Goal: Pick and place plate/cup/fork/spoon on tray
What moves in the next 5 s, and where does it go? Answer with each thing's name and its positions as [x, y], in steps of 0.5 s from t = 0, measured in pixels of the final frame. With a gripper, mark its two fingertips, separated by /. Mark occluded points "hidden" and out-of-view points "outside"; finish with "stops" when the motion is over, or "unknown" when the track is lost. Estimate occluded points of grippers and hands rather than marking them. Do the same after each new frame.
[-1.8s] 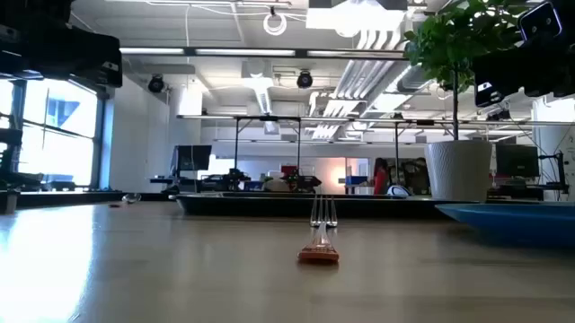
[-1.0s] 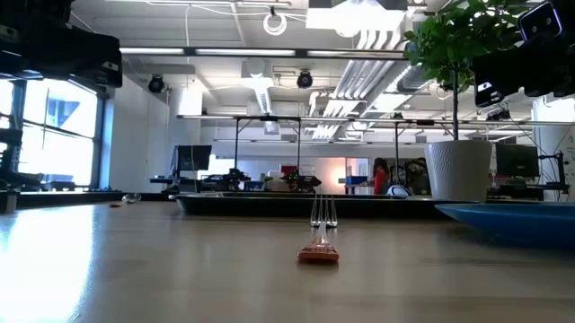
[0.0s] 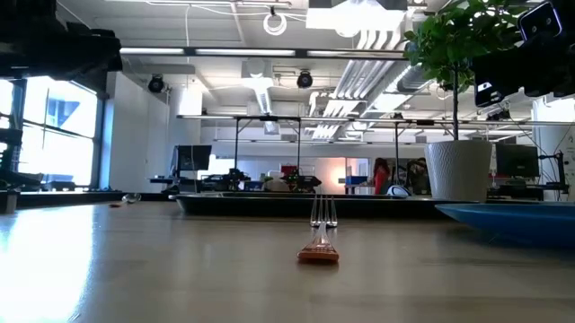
robot's left gripper: [115, 42]/[115, 42] [116, 16]/[116, 16] outside [166, 61]/[166, 61] [184, 62]/[185, 61] [230, 82]/[237, 79] [240, 80]/[247, 76] [282, 52]/[284, 45] [365, 108]/[370, 95] [448, 146]/[462, 129] [482, 216]/[504, 202]
robot's right gripper: [472, 66]/[472, 66] [472, 66]/[472, 66] [466, 22]/[466, 22] [441, 100]/[441, 100] [426, 122]/[427, 128] [471, 170]/[477, 185] [443, 156]/[450, 170] [448, 166]/[461, 178] [444, 165]/[461, 175] [456, 161]/[470, 173] [461, 152]/[473, 165]

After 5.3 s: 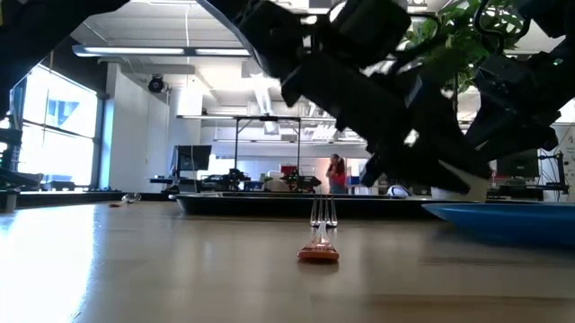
blue plate: [539, 223] [530, 222] [521, 222] [517, 223] [520, 219] [520, 203] [508, 178] [497, 153] [521, 244] [523, 244] [532, 246]
robot's left gripper: [475, 189]/[497, 176] [430, 212]/[451, 206] [424, 193]/[444, 186] [396, 193]/[414, 190] [402, 213]/[420, 210] [416, 223]/[422, 222] [421, 220]/[421, 220] [424, 218]/[424, 218] [416, 216]/[425, 212] [401, 226]/[413, 212] [412, 236]/[421, 226]
robot's right gripper: [461, 149]/[474, 163] [461, 149]/[473, 163] [460, 149]/[473, 162] [460, 165]/[474, 176] [458, 164]/[471, 176] [456, 161]/[467, 174] [455, 159]/[466, 172] [538, 165]/[545, 191] outside outside outside

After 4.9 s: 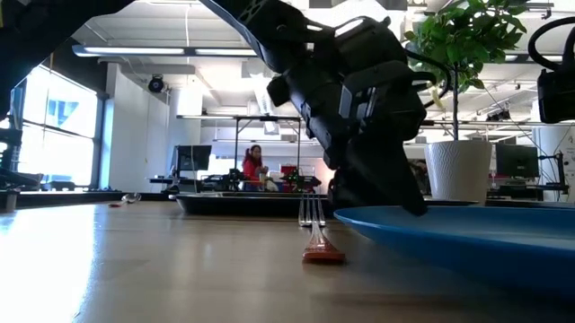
blue plate: [532, 246] [531, 247] [521, 238] [490, 204] [423, 181] [370, 168] [328, 186] [322, 194] [322, 199] stops
robot's left gripper: [412, 237]/[422, 224] [420, 237]/[423, 234] [428, 214]/[429, 212] [412, 147]/[413, 146] [369, 140]/[369, 140] [329, 142]/[329, 142] [295, 173]/[296, 173] [286, 180]/[291, 178] [296, 114]/[302, 112] [338, 74]/[344, 70] [344, 80]/[349, 74]
robot's right gripper: outside outside outside [484, 127]/[487, 149] [457, 83]/[464, 103] [458, 86]/[465, 107] [454, 103]/[463, 122] [439, 127]/[452, 145] [427, 144]/[442, 159] [430, 145]/[444, 159] [432, 149]/[445, 162]

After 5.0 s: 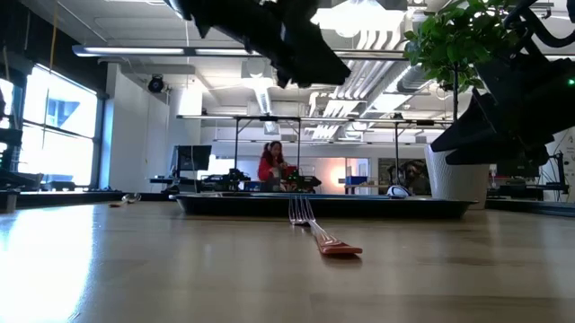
robot's left gripper: [344, 80]/[349, 74] [277, 44]/[279, 37] [198, 58]/[197, 52] [155, 37]/[144, 26] [73, 3]/outside outside outside outside outside outside [69, 73]/[68, 73]
robot's right gripper: [432, 149]/[445, 162] [426, 144]/[440, 160] [401, 140]/[414, 157] [375, 81]/[385, 101] [368, 99]/[382, 118] [371, 104]/[386, 122] [371, 106]/[386, 123] [371, 106]/[385, 123] [370, 106]/[384, 124] [370, 106]/[384, 124] [371, 111]/[385, 128]

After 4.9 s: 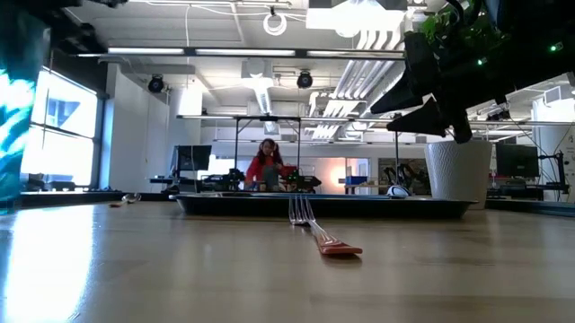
translucent teal cup: [5, 108] [198, 70] [226, 118] [238, 153] [236, 158] stops
spoon with orange handle: [126, 200] [126, 200] [126, 200] [126, 200] [126, 200] [126, 200] [126, 200] [126, 200] [126, 200] [124, 200] [121, 188]
robot's left gripper: [25, 79]/[21, 78] [190, 49]/[190, 49] [215, 102]/[215, 102] [228, 136]/[229, 136] [230, 148]/[235, 147] [223, 94]/[230, 94] [189, 101]/[198, 99] [145, 154]/[156, 156] [132, 188]/[145, 190] [129, 204]/[134, 205] [115, 194]/[116, 194]
robot's right gripper: [371, 111]/[385, 128] [371, 112]/[385, 129] [371, 113]/[385, 129] [371, 116]/[385, 132] [374, 122]/[388, 138] [374, 124]/[388, 140] [372, 109]/[384, 128] [368, 108]/[380, 127] [369, 112]/[381, 131] [370, 115]/[382, 134] [374, 125]/[387, 144]

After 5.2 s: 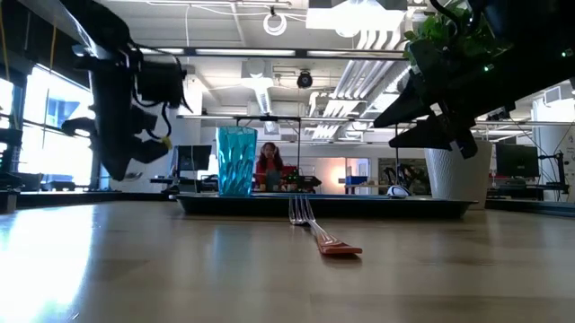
spoon with orange handle: [121, 177] [187, 137] [248, 104] [295, 101] [315, 95] [325, 105] [334, 118] [403, 144] [420, 167] [411, 180] [402, 194]
robot's left gripper: [120, 179]/[120, 179] [179, 145]/[179, 146] [270, 97]/[270, 97] [313, 95]/[313, 95] [337, 79]/[337, 80] [335, 80]/[336, 80] [340, 90]/[342, 91] [331, 127]/[335, 128] [333, 129]/[337, 130] stops
robot's right gripper: [374, 125]/[388, 144] [372, 110]/[384, 132] [338, 61]/[350, 83] [336, 53]/[351, 67] [333, 65]/[350, 75] [340, 72]/[345, 76] [355, 95]/[355, 95] [406, 104]/[406, 104] [402, 143]/[402, 143] [382, 161]/[382, 161] [382, 184]/[382, 184]

